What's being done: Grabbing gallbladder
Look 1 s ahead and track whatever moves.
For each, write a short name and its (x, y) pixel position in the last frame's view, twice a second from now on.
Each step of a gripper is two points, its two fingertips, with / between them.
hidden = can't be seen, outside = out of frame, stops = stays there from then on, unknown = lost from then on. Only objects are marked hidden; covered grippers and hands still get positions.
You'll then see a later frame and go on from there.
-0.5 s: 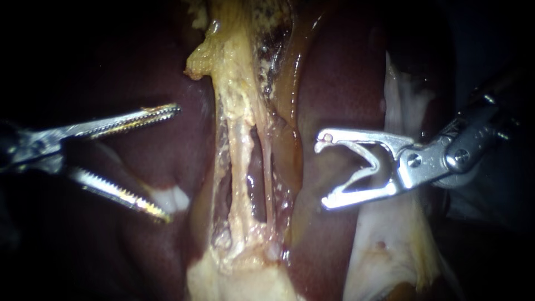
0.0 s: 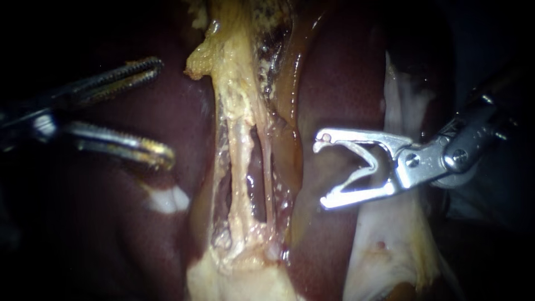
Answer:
left gripper: (161, 64)/(172, 159) (192, 40)/(214, 97) (226, 47)/(232, 59)

